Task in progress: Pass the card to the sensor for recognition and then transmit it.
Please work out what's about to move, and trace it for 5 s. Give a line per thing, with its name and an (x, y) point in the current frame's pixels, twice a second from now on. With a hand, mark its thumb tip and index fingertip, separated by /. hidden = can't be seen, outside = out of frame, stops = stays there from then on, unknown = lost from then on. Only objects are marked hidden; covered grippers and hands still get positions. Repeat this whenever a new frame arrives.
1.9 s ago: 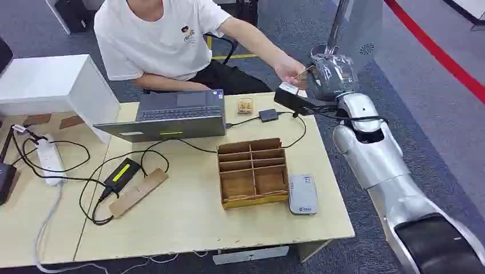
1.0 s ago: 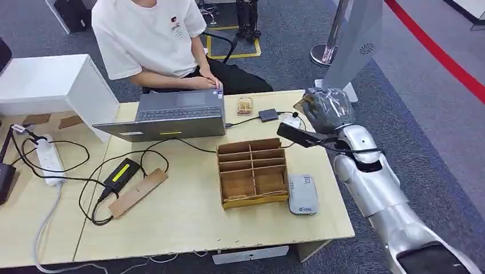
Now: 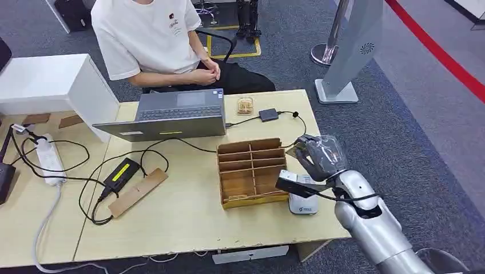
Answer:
tan printed card: (296, 151) (300, 163) (306, 172) (304, 176) (302, 179) (289, 126) (256, 82) (237, 76) (238, 91) (242, 96) (246, 105)
robot hand: (297, 151)/(297, 144) (302, 162)/(301, 156) (308, 172)/(307, 166) (305, 175)/(304, 169) (302, 178)/(301, 172) (289, 125)/(289, 119) (257, 82)/(255, 75) (235, 81)/(233, 63) (233, 110)/(227, 59) (248, 139)/(241, 90) (265, 165)/(257, 118)
human hand on the left: (213, 71)/(217, 77) (214, 71)/(217, 77) (214, 69)/(217, 76) (214, 69)/(217, 75) (214, 69)/(217, 75) (213, 79)/(219, 85) (212, 83)/(218, 89) (208, 83)/(214, 90) (209, 83)/(215, 89) (209, 82)/(215, 88) (214, 77)/(217, 83)
human hand on the right: (212, 70)/(217, 76) (213, 70)/(217, 77) (212, 67)/(217, 75) (212, 67)/(218, 75) (212, 67)/(218, 74) (213, 64)/(224, 71) (231, 82)/(244, 88) (229, 86)/(240, 91) (227, 82)/(233, 86) (231, 86)/(239, 91) (213, 75)/(222, 83)

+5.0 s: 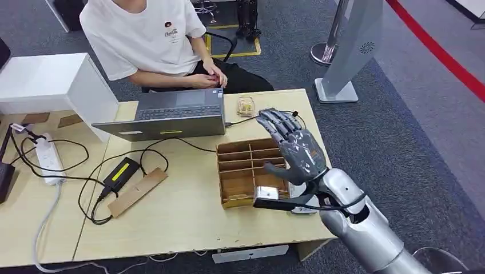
robot hand: (265, 165)/(257, 118) (272, 193)/(266, 146) (271, 234)/(266, 188) (263, 231)/(259, 186) (256, 216)/(255, 172) (255, 206)/(257, 162) (263, 201)/(265, 159) (265, 199)/(269, 157) (267, 200)/(273, 158) (269, 205)/(275, 162) (272, 209)/(277, 166)

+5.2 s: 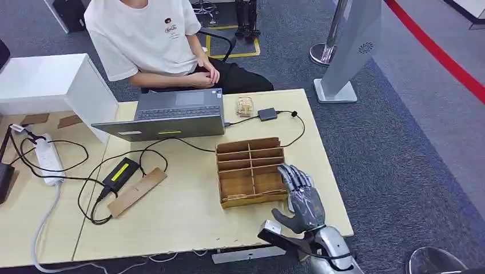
yellow patterned card: (272, 195) (272, 195) (272, 195) (271, 195) (270, 193) (269, 191) (266, 172) (258, 143) (248, 116) (238, 88) (236, 91)
robot hand: (273, 211)/(278, 167) (272, 207)/(275, 175) (272, 203)/(272, 183) (271, 198)/(269, 191) (271, 194)/(268, 187) (270, 190)/(268, 183) (268, 169)/(265, 161) (259, 142)/(257, 132) (248, 119)/(245, 106) (236, 95)/(233, 79) (250, 99)/(247, 50)
human hand on the right: (208, 71)/(214, 80) (208, 71)/(214, 79) (208, 70)/(214, 79) (208, 70)/(214, 78) (208, 70)/(214, 78) (208, 70)/(214, 79) (207, 71)/(214, 81) (211, 76)/(218, 84) (217, 84)/(224, 86) (223, 91)/(231, 89) (233, 85)/(239, 88)

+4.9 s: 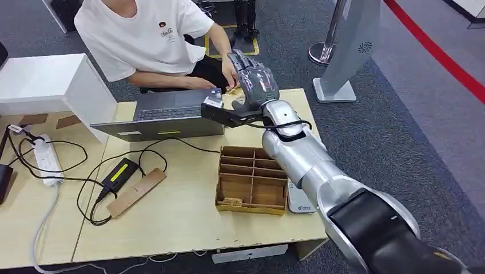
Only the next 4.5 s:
yellow patterned card: (234, 89) (245, 99) (246, 104) stops
robot hand: (233, 104)/(229, 54) (316, 83)/(318, 32) (433, 91)/(442, 46) outside outside outside outside outside outside outside
human hand on the left: (210, 83)/(216, 88) (211, 83)/(218, 88) (218, 77)/(224, 81) (214, 80)/(219, 86) (214, 79)/(216, 86) (213, 79)/(213, 86) stops
human hand on the right: (230, 84)/(236, 86) (243, 91)/(250, 95) (231, 71)/(227, 76) (211, 80)/(220, 86) (207, 79)/(216, 87) stops

